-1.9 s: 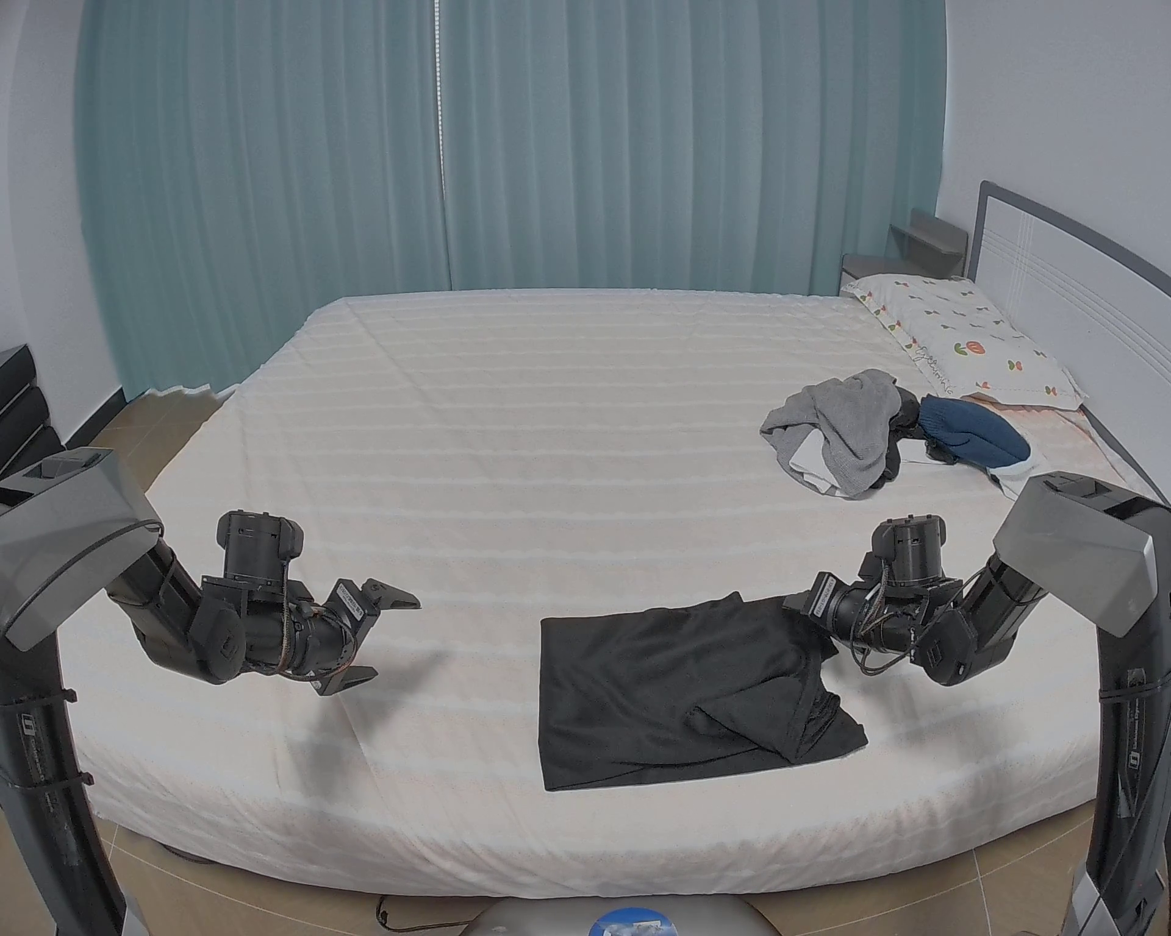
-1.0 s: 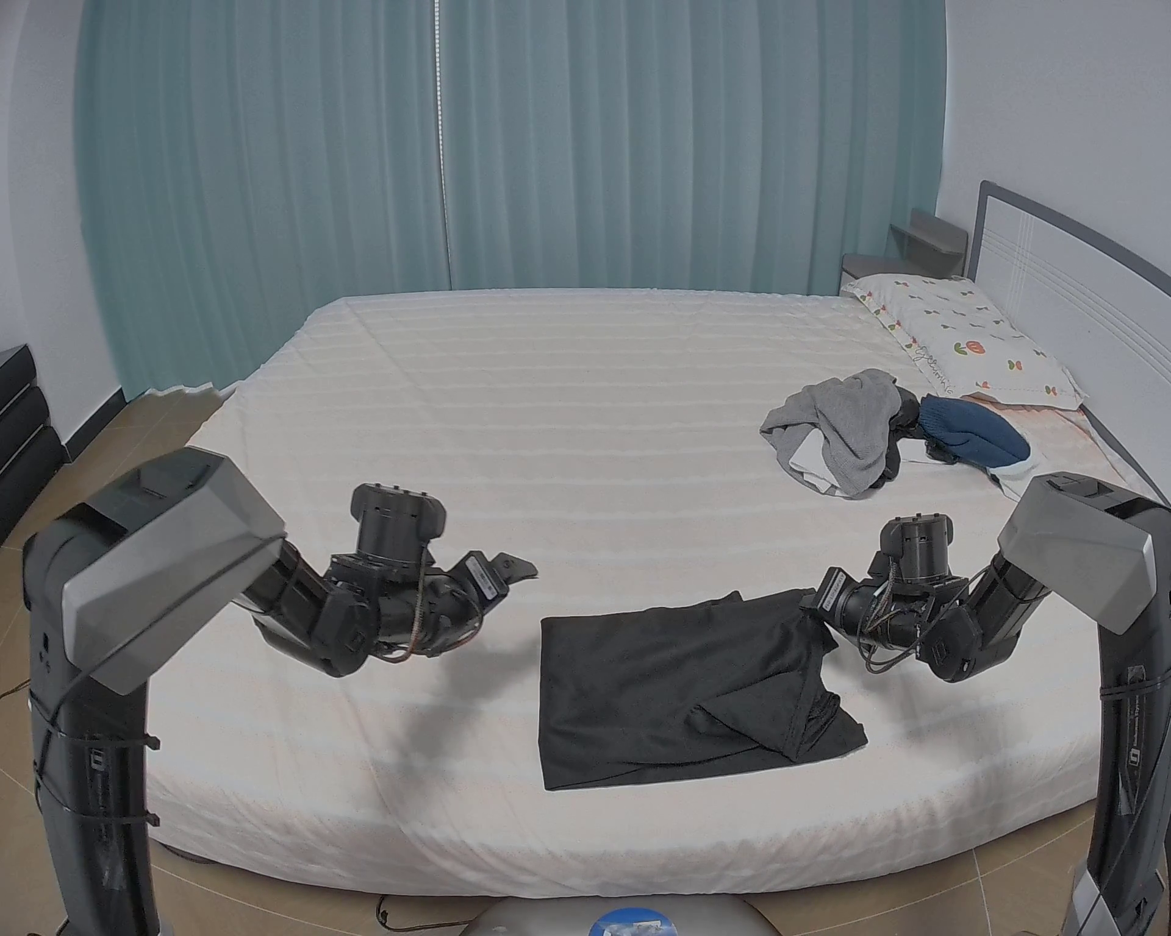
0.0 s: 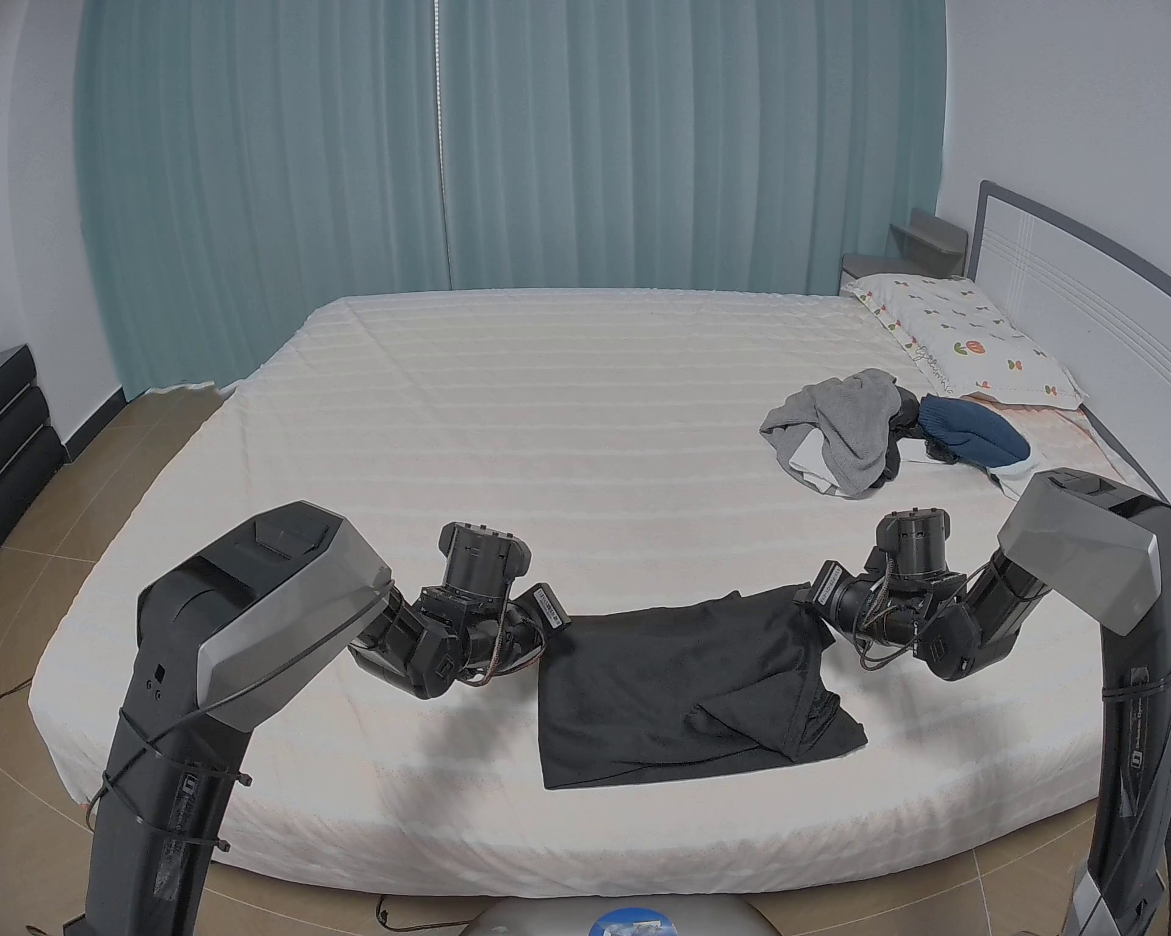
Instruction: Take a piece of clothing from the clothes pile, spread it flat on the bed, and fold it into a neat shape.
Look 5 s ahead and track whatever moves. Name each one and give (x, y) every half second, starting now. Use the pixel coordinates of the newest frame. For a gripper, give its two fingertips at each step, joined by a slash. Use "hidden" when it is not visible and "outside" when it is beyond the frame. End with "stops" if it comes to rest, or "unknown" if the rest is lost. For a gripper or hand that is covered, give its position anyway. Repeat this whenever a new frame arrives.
black garment: (682, 693) (681, 689) (680, 689) (680, 690) (679, 691) (679, 691) (680, 691) (682, 692) (683, 692) (677, 693) (640, 694)
robot's left gripper: (545, 623)/(549, 620) (537, 622)/(541, 620) (512, 645)/(571, 605) (484, 641)/(540, 587) (472, 635)/(524, 577) (468, 633)/(520, 576) (469, 633)/(520, 575) (469, 633)/(520, 576) (469, 633)/(520, 576) (479, 634)/(528, 572) (493, 636)/(542, 573)
robot's right gripper: (801, 588)/(804, 591) (800, 581)/(803, 583) (774, 563)/(820, 604) (776, 550)/(824, 594) (766, 689)/(818, 706) (763, 712)/(792, 719) (815, 731)/(817, 731) (843, 742)/(846, 741) (839, 736)/(865, 729) (823, 694)/(875, 697) (811, 623)/(857, 649)

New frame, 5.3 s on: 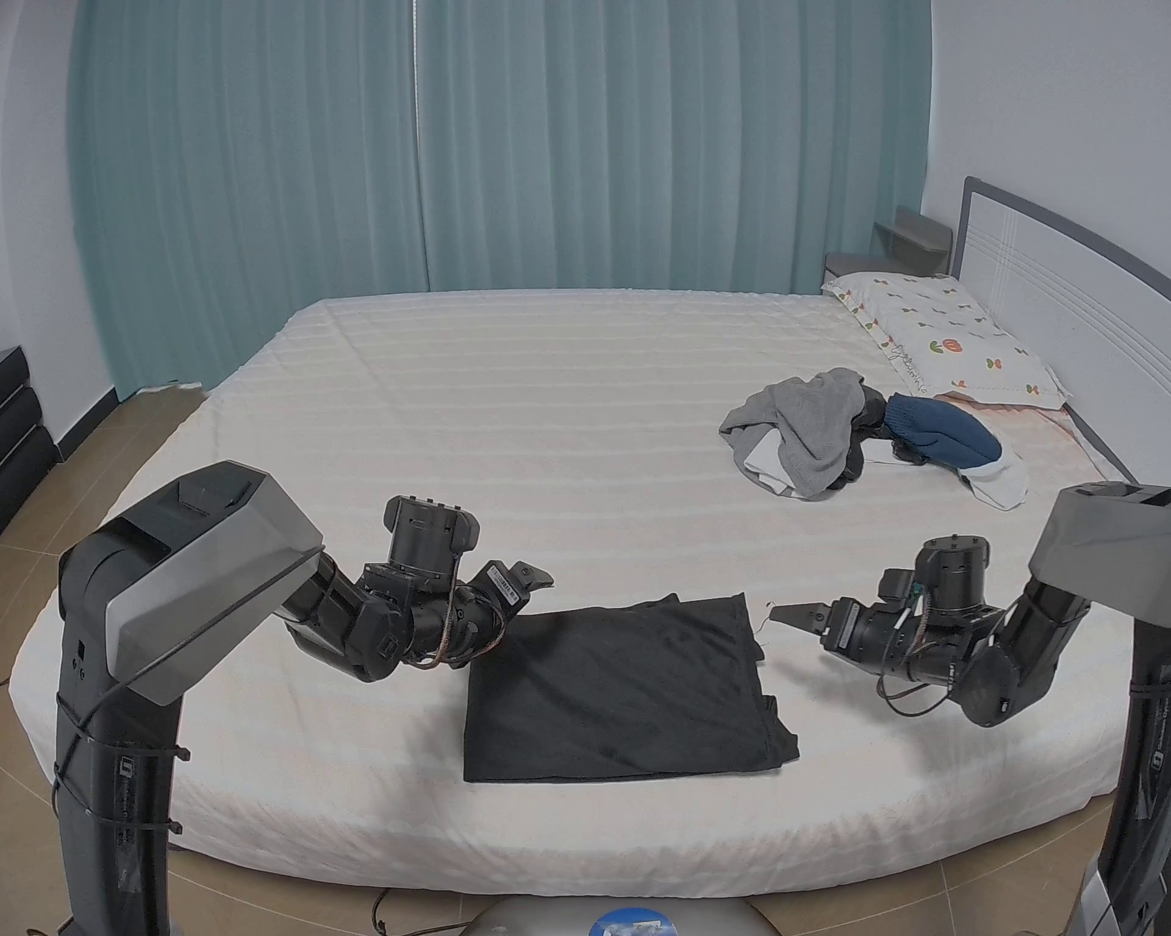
robot's left gripper: (487, 637)/(543, 582) (446, 628)/(498, 573) (437, 627)/(488, 572) (437, 630)/(489, 576) (449, 637)/(502, 584) (468, 638)/(504, 608) (467, 618)/(471, 615) (463, 618)/(467, 615) (466, 620)/(469, 617) (466, 620)/(469, 617) (459, 631)/(481, 612)
robot's right gripper: (766, 604)/(816, 630) (708, 584)/(759, 612) (729, 593)/(732, 595) (747, 578)/(750, 580) (740, 574)/(757, 588) (736, 578)/(782, 614) (732, 656)/(784, 678) (731, 702)/(787, 712) (734, 735)/(774, 735) (762, 752)/(765, 752) (757, 739)/(778, 736)

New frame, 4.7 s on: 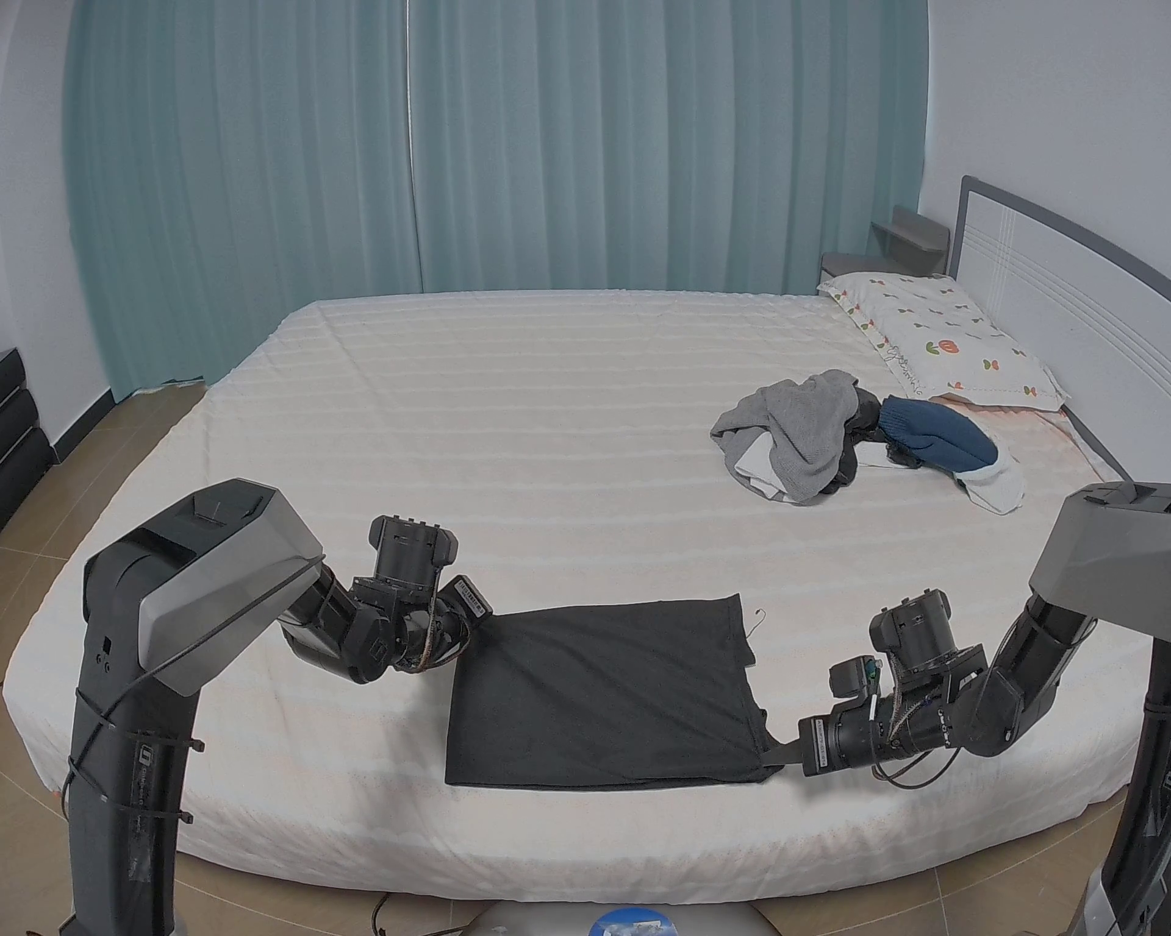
robot's left gripper: (466, 621)/(469, 618) (442, 642)/(497, 594) (436, 632)/(488, 578) (436, 629)/(488, 574) (436, 629)/(488, 575) (436, 629)/(488, 575) (455, 633)/(508, 580) (483, 613)/(486, 610) (477, 605)/(480, 602) (470, 605)/(475, 599) (446, 631)/(501, 579)
robot's right gripper: (765, 748)/(769, 747) (733, 703)/(790, 704) (707, 588)/(759, 630) (727, 590)/(741, 602) (747, 582)/(750, 585) (754, 577)/(758, 582) (740, 561)/(783, 609) (742, 560)/(786, 607) (743, 560)/(786, 607) (743, 560)/(787, 607) (747, 568)/(790, 616)

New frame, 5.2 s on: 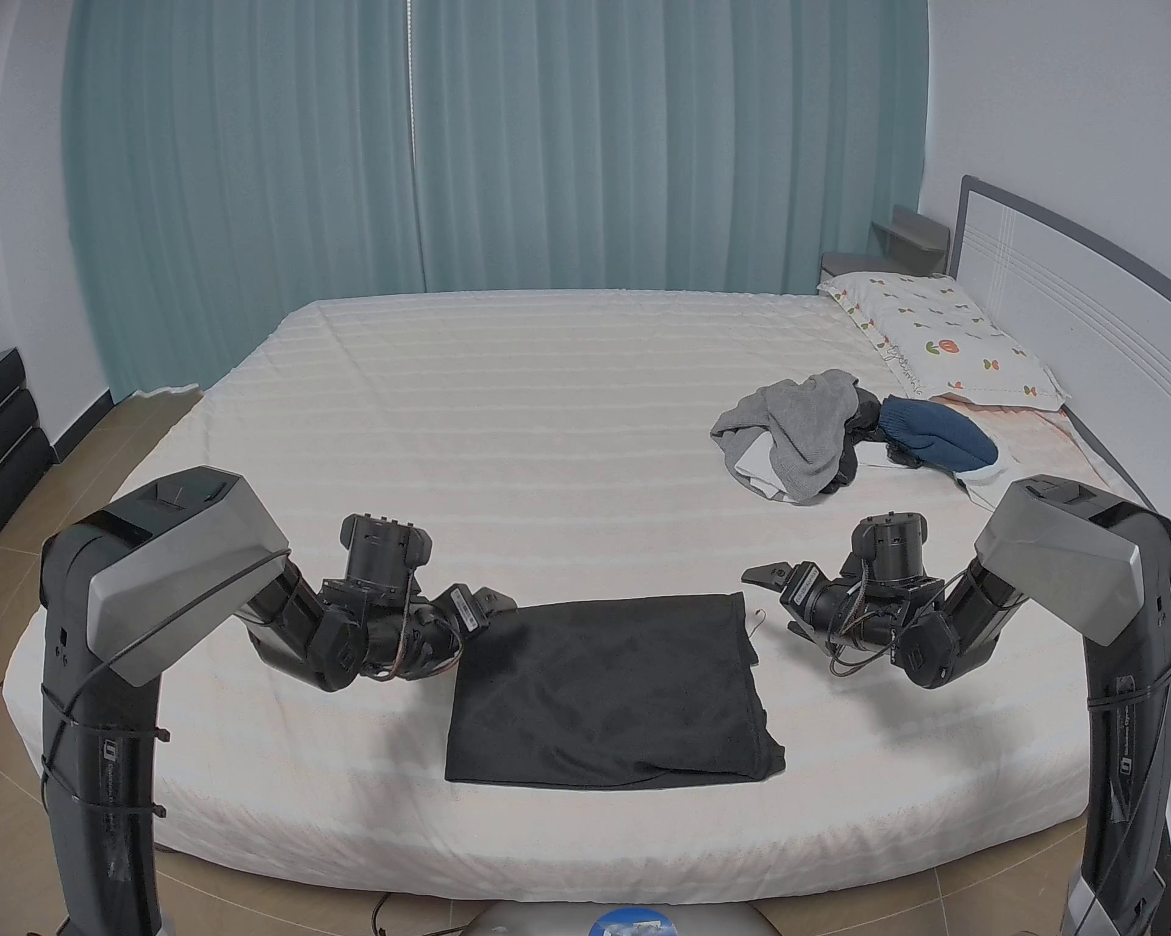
black garment: (606, 693) (606, 693) (606, 692) (606, 691) (612, 692) (626, 696) (626, 696) (622, 679) stops
robot's left gripper: (451, 660)/(514, 621) (458, 685)/(526, 662) (472, 679)/(518, 662) (489, 660)/(494, 658) (491, 669)/(495, 667) (493, 667)/(497, 665) (494, 666)/(498, 665) (494, 661)/(498, 659) (488, 649)/(492, 647) stops

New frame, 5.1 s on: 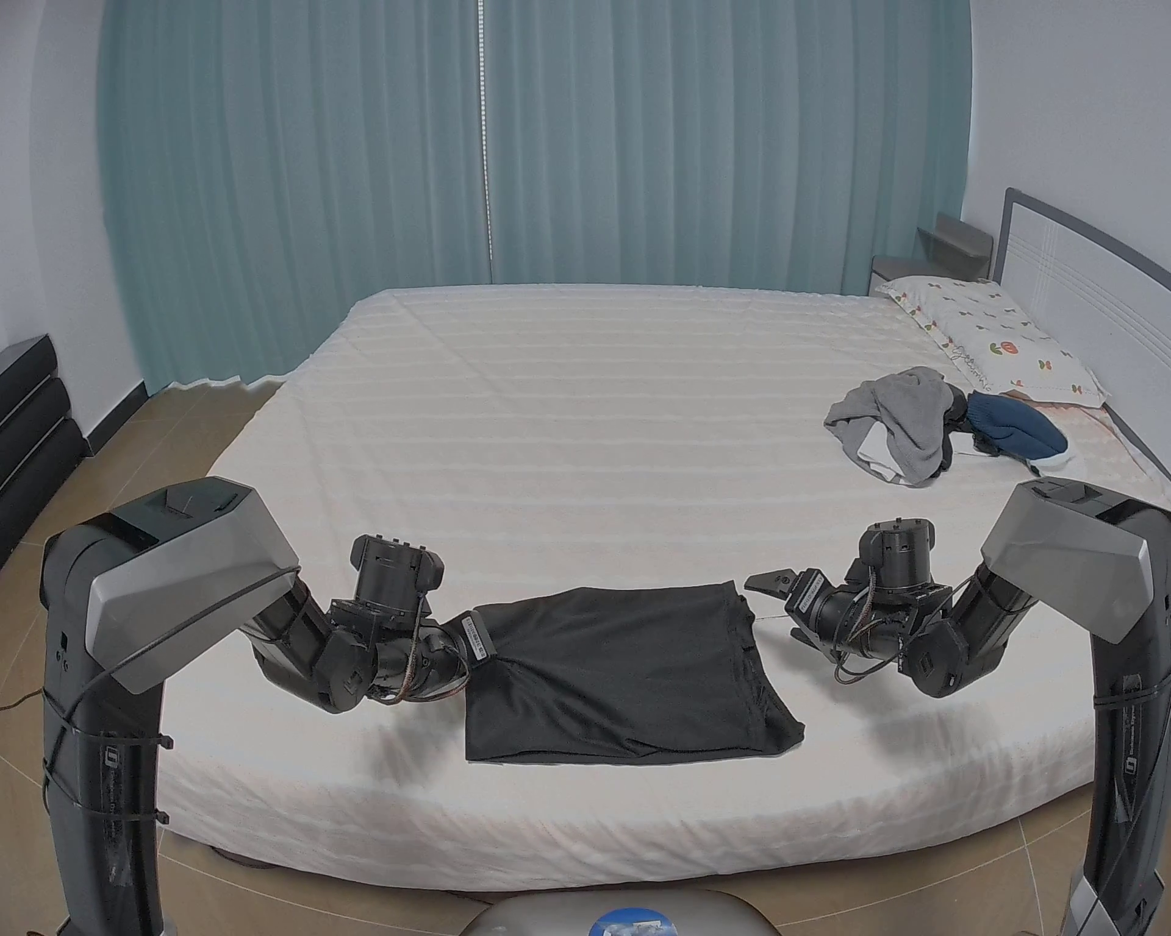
robot's left gripper: (480, 654)/(484, 652) (480, 659)/(485, 657) (480, 668)/(489, 663) (455, 681)/(524, 646) (459, 669)/(522, 625) (422, 647)/(486, 598) (359, 642)/(426, 586) (235, 629)/(303, 575) (85, 676)/(133, 642) outside/(39, 702) outside
robot's right gripper: (752, 575)/(795, 623) (752, 575)/(795, 623) (751, 575)/(794, 623) (752, 575)/(795, 623) (752, 579)/(795, 627) (737, 589)/(787, 631) (766, 627)/(825, 661) (874, 637)/(939, 648) (1016, 697)/(1076, 673) (1097, 777)/(1161, 725) (1158, 779)/outside

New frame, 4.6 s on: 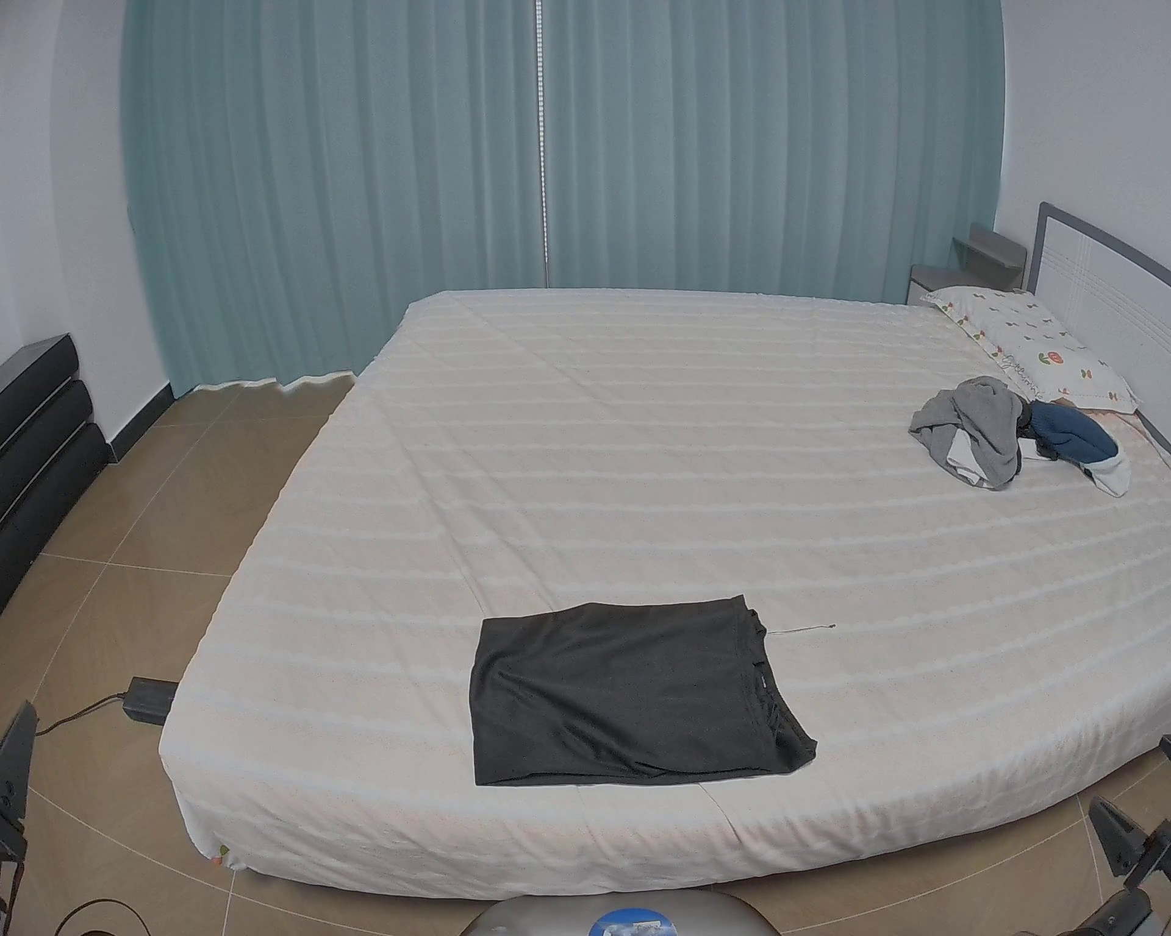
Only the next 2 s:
robot's left gripper: outside/(26, 713) outside outside/(1, 722) outside/(44, 748) (12, 760)/(90, 786)
robot's right gripper: (1106, 790)/(1170, 735) (1157, 785)/outside (1143, 799)/outside (1168, 728)/outside (1113, 773)/outside

